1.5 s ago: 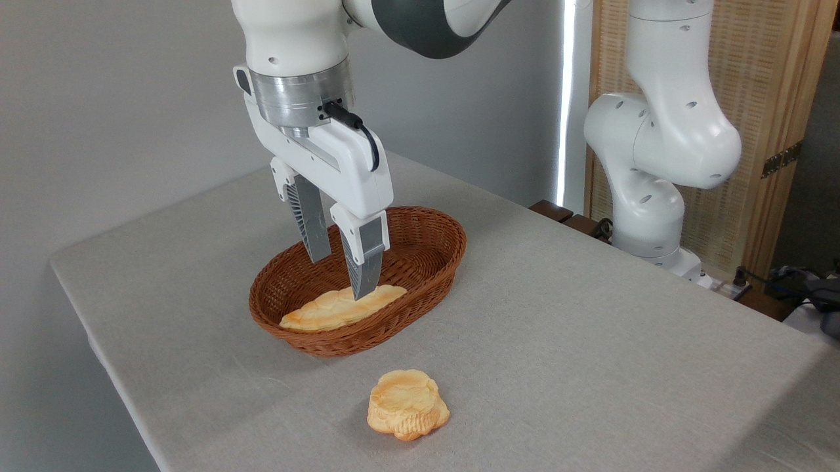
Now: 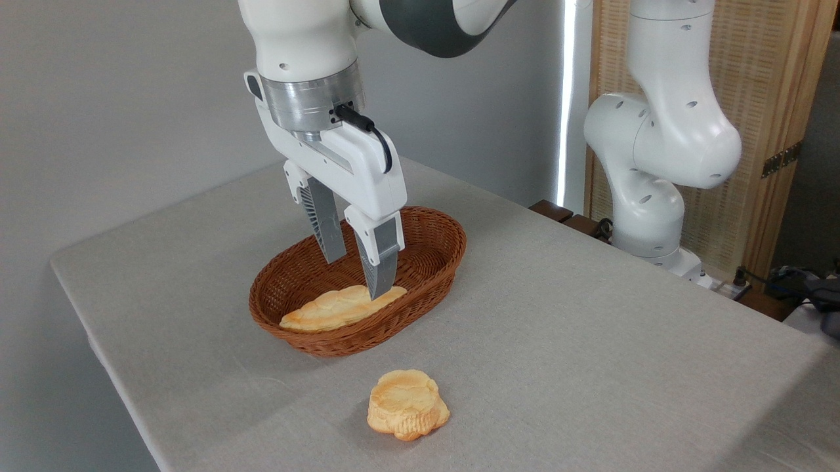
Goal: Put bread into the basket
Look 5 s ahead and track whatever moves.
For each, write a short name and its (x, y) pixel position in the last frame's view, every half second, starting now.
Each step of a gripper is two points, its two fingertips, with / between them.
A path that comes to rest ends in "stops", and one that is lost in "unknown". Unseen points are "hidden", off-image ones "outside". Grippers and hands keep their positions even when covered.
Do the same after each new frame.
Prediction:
round golden bread roll: (407, 404) (407, 404) (406, 404) (403, 406) (400, 408) (375, 388) (336, 352) (311, 281) (320, 240) (332, 249) (344, 269)
robot gripper: (335, 260)/(378, 298) (367, 320)/(409, 359) (392, 371)/(432, 409) (389, 382)/(425, 417) (387, 393)/(419, 424) (363, 375)/(392, 405) (324, 339)/(351, 367) (301, 270)/(321, 294) (312, 231)/(329, 251) (317, 234)/(337, 258) (319, 244)/(344, 276)

